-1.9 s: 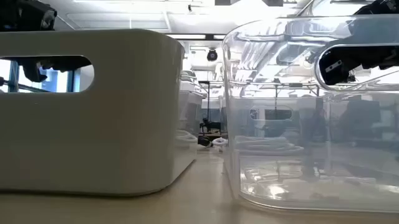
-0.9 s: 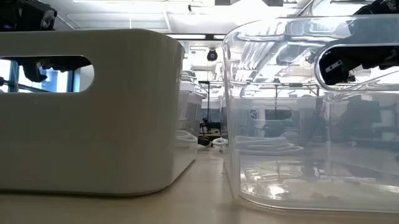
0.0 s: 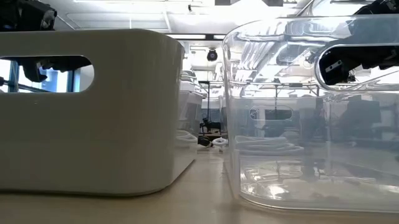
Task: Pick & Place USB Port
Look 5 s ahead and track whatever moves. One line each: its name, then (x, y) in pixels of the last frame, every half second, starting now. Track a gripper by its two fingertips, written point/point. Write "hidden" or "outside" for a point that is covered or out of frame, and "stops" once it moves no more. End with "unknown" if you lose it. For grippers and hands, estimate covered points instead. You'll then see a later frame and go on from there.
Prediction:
robot's left gripper: (106, 49)/(106, 49) (106, 49)/(106, 49) (107, 45)/(107, 45) (106, 46)/(106, 46) (109, 50)/(109, 50) outside outside outside outside outside outside
robot's right gripper: (327, 46)/(327, 46) (327, 46)/(327, 46) (327, 46)/(327, 46) (327, 40)/(327, 40) outside outside outside outside outside outside/(282, 6) (325, 37)/(324, 42)

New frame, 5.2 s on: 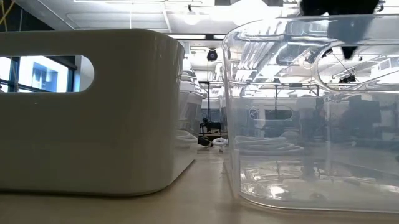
robot's right gripper: (355, 51)/(350, 60) outside/(395, 82) outside outside outside outside outside outside outside outside outside

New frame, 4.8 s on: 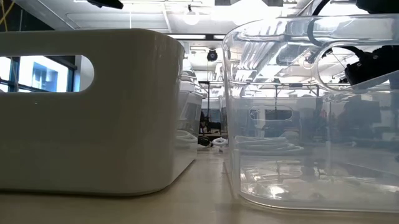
robot's right gripper: outside outside outside (383, 127)/(383, 127) outside outside outside outside outside outside outside

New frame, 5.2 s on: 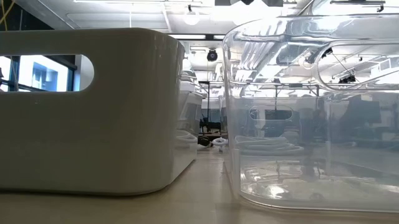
black cable: hidden hidden hidden (123, 2) (157, 15) hidden hidden hidden hidden hidden hidden
robot's left gripper: outside outside outside outside outside (140, 26)/(140, 26) (116, 46)/(123, 34) (135, 55)/(146, 35) outside outside (114, 11)/(113, 3)
robot's right gripper: outside outside outside outside outside outside outside outside outside (275, 22)/(274, 27) (262, 50)/(262, 56)

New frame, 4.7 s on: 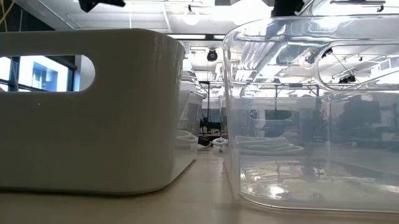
coiled white cable: (258, 146) (258, 146) (258, 146) (258, 146) (258, 146) (261, 118) (267, 73) (272, 27) (282, 12) (296, 18) (309, 24)
robot's left gripper: outside (108, 9)/(106, 1) (93, 11)/(89, 4) (95, 12)/(91, 7) (93, 13)/(89, 9) (92, 15)/(88, 11) (92, 16)/(88, 13) (92, 17)/(88, 14) (92, 19)/(89, 16) (104, 20)/(103, 17) (105, 29)/(103, 25)
robot's right gripper: (267, 33)/(266, 39) (259, 59)/(260, 65) (264, 101)/(267, 106) (256, 106)/(262, 112) (260, 128)/(265, 133) (261, 147)/(266, 151) (261, 146)/(262, 147) (252, 72)/(253, 74) outside/(279, 1) outside/(300, 3) (299, 28)/(296, 34)

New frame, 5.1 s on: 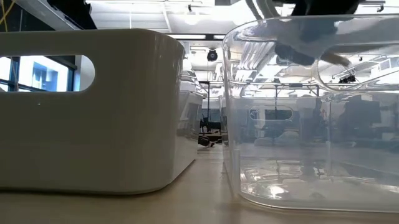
coiled white cable: (312, 25) (306, 12) (297, 17) (310, 44) (310, 91) (310, 126) stops
robot's left gripper: (104, 28)/(102, 24) (103, 28)/(101, 24) (100, 31)/(97, 28) (99, 32)/(97, 28) (99, 32)/(96, 28) (98, 32)/(95, 28) (99, 31)/(96, 27) (101, 30)/(97, 28) (101, 29)/(95, 28) (96, 25)/(90, 23) (96, 25)/(91, 23)
robot's right gripper: (300, 42)/(297, 47) (276, 25)/(273, 31) (265, 34)/(262, 40) (277, 70)/(274, 75) (276, 69)/(269, 80) (268, 68)/(263, 78) (252, 1)/(249, 12) (240, 10)/(240, 20) (224, 11)/(227, 22) (236, 28)/(238, 36) (235, 45)/(236, 52)

